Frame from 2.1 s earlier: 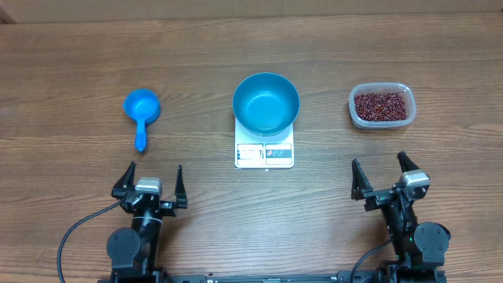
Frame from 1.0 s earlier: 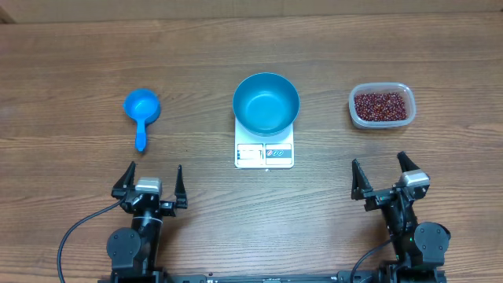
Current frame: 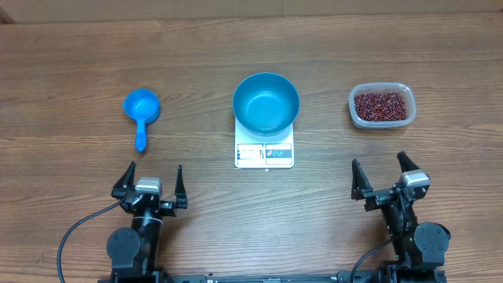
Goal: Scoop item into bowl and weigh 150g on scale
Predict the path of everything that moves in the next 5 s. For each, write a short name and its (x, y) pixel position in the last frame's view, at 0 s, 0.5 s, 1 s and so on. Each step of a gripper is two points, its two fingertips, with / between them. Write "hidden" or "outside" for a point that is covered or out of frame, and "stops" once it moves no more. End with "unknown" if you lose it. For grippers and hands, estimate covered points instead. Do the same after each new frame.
robot's left gripper: (136, 164)/(179, 167) (136, 164)/(179, 167) (136, 164)/(179, 167) (136, 163)/(179, 167) (134, 162)/(178, 164) (128, 137)/(174, 140) (138, 123)/(179, 124) (105, 115)/(135, 107) (96, 93)/(124, 84) (105, 96)/(133, 93) (122, 104)/(138, 103)
robot's right gripper: (356, 162)/(397, 154) (356, 162)/(397, 154) (356, 162)/(397, 154) (356, 162)/(397, 154) (356, 162)/(397, 154) (358, 158)/(399, 150) (353, 120)/(391, 118) (335, 114)/(362, 114) stops

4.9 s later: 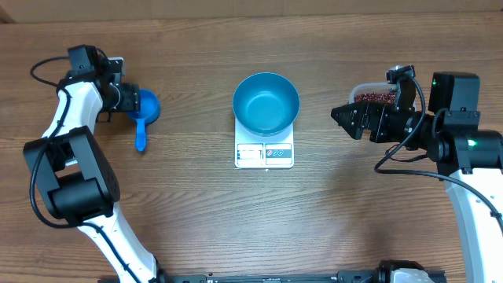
blue measuring scoop: (141, 112) (147, 111) (176, 91) (252, 65) (269, 72) (274, 78) (274, 81) (275, 80) (289, 78) (355, 86) (393, 111)
robot's left gripper: (115, 102)/(139, 100) (135, 104)/(135, 104) (127, 74)/(127, 74) (232, 76)/(232, 75) (260, 85)/(260, 85) (259, 92)/(259, 91) (258, 96)/(258, 96) (260, 94)/(261, 94) (246, 105)/(271, 72) (232, 71)/(243, 67) (253, 122)/(253, 122)
robot's right gripper: (334, 114)/(361, 114) (334, 112)/(362, 112) (326, 85)/(349, 87) (281, 84)/(299, 91) (286, 85)/(293, 89) (285, 86)/(288, 87) (283, 86)/(287, 87) (285, 87)/(285, 87) (292, 85)/(292, 85) (383, 84)/(383, 84) (402, 124)/(402, 124)

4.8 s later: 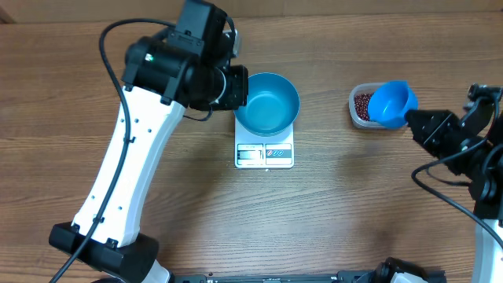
blue measuring scoop: (396, 106) (389, 119) (390, 121) (391, 122) (391, 122) (391, 122) (391, 122) (391, 121) (392, 120) (393, 116) (394, 114)
robot's left gripper: (242, 98)/(242, 98) (270, 152)/(270, 152) (272, 155)/(272, 155) (269, 150)/(269, 150) (271, 147)/(271, 147) (270, 149)/(270, 149) (271, 149)/(271, 149) (269, 151)/(270, 151) (271, 151)/(271, 151) (275, 148)/(275, 148) (270, 151)/(270, 151)
robot's right gripper: (407, 117)/(407, 117) (400, 129)/(400, 129) (401, 130)/(401, 130) (402, 130)/(402, 130) (402, 130)/(402, 130) (402, 130)/(402, 130) (402, 130)/(402, 130) (403, 129)/(403, 129) (403, 129)/(403, 129) (404, 125)/(404, 125) (405, 123)/(405, 123)

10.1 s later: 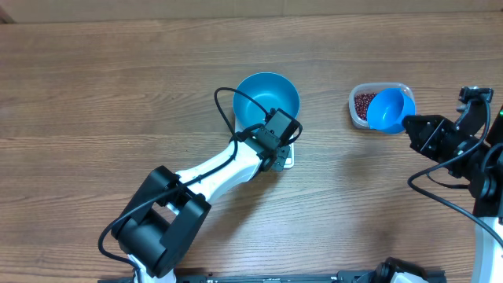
blue measuring scoop: (395, 112) (395, 112) (395, 112) (395, 111) (395, 111) (395, 111) (395, 109) (395, 111) (395, 112) (397, 108) (403, 98)
robot's left gripper: (268, 150)/(268, 150) (269, 151)/(269, 151) (267, 153)/(267, 153) (275, 134)/(275, 134) (247, 123)/(247, 123) (246, 132)/(246, 132) (235, 131)/(235, 131) (231, 140)/(233, 142) (216, 133)/(247, 151) (213, 137)/(247, 157) (213, 137)/(247, 156)

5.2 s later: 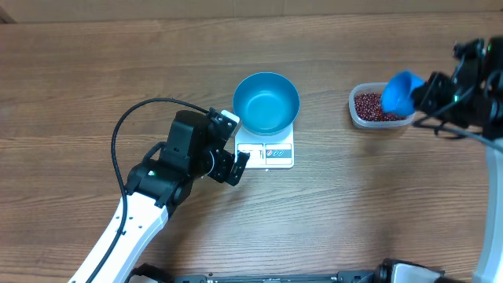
blue measuring scoop: (406, 94) (423, 83) (409, 95) (402, 101) (389, 102) (381, 102) (394, 103) (382, 99) (334, 78) (291, 80) (283, 83)
portion of red beans: (380, 106) (380, 106) (380, 106) (380, 106) (373, 105) (371, 104) (383, 104) (370, 100) (323, 81) (277, 95) (262, 115)
robot's right gripper: (416, 94)/(416, 94) (423, 83)/(423, 83) (409, 92)/(409, 92) (398, 99)/(398, 99) (375, 111)/(375, 111) (376, 110)/(376, 110) (403, 106)/(403, 106) (399, 110)/(399, 110) (342, 79)/(342, 79) (292, 90)/(292, 90) (280, 91)/(280, 91)

